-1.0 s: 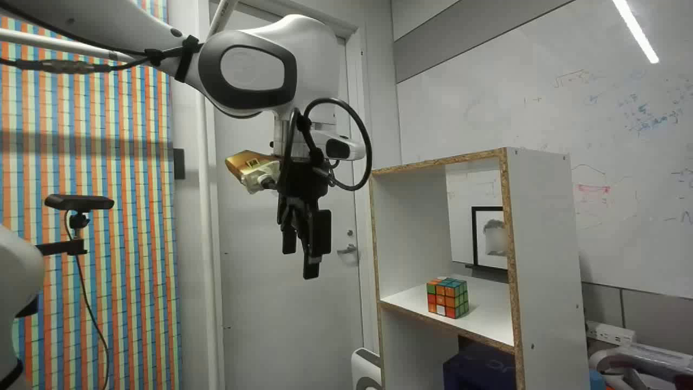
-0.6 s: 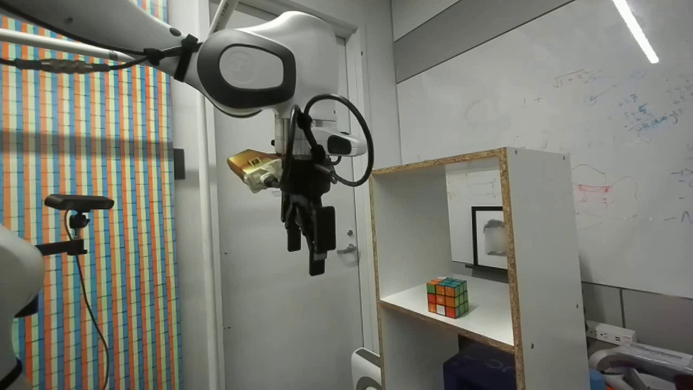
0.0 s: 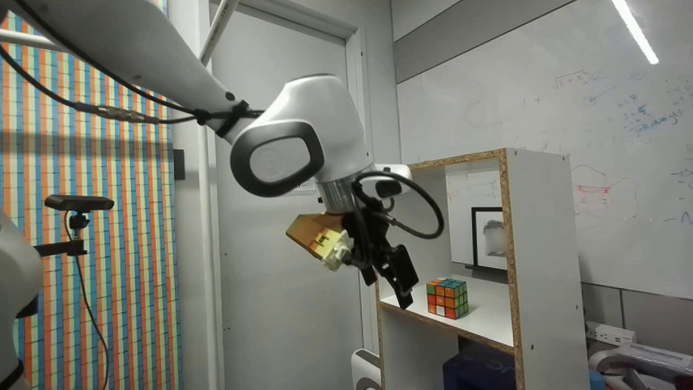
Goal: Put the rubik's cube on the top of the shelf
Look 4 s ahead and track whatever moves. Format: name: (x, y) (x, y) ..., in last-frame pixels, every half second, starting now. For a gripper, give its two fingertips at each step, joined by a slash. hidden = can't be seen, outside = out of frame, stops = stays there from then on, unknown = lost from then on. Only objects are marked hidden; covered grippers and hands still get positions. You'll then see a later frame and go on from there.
rubik's cube: (447, 297) (447, 297) (447, 297) (447, 297) (441, 299) (410, 277) (382, 198) (390, 124) (431, 143)
gripper: (404, 302)/(372, 282) (423, 322)/(390, 303) (457, 308)/(420, 294) (456, 299)/(429, 290) (456, 302)/(431, 293) (419, 292)/(396, 279) (383, 196)/(366, 186) (396, 123)/(382, 117) (448, 148)/(432, 145)

